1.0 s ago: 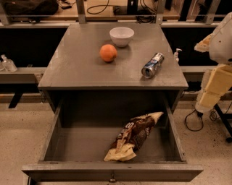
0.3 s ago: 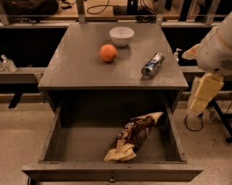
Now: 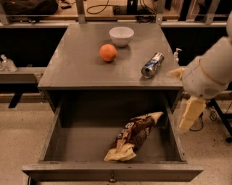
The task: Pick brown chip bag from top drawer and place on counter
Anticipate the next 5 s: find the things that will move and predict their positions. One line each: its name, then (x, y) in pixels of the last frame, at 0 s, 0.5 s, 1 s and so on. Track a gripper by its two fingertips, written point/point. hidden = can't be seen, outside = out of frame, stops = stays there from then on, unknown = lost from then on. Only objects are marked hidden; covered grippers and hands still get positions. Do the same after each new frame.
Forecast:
brown chip bag: (133, 137) (133, 137) (133, 137) (133, 137) (132, 137) (131, 138) (127, 141) (113, 141) (98, 139) (74, 122) (54, 96)
robot gripper: (167, 74)/(181, 132) (162, 79)/(179, 135) (154, 89)/(179, 139) (145, 100)/(178, 144) (139, 111)/(169, 145) (133, 121)/(156, 145) (130, 127)/(143, 142) (121, 125)/(131, 137) (106, 116)/(118, 130) (80, 97)/(92, 112) (59, 72)/(72, 85)

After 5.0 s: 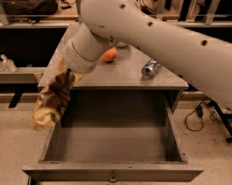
brown chip bag: (54, 96) (41, 81) (52, 72) (65, 60) (69, 52) (70, 50) (71, 50) (71, 52) (71, 53) stops
robot gripper: (59, 72)/(72, 85) (45, 58)/(58, 72) (55, 48)/(67, 62) (67, 37)/(79, 50) (74, 33)/(84, 44) (75, 32)/(84, 44) (76, 34)/(84, 45) (77, 35)/(84, 48) (70, 33)/(84, 54) (67, 23)/(90, 61) (70, 15)/(95, 59)

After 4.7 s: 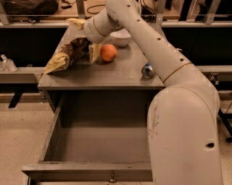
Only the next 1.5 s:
robot gripper: (66, 20)/(92, 63) (72, 13)/(96, 57) (77, 5)/(101, 50) (80, 0)/(104, 46)

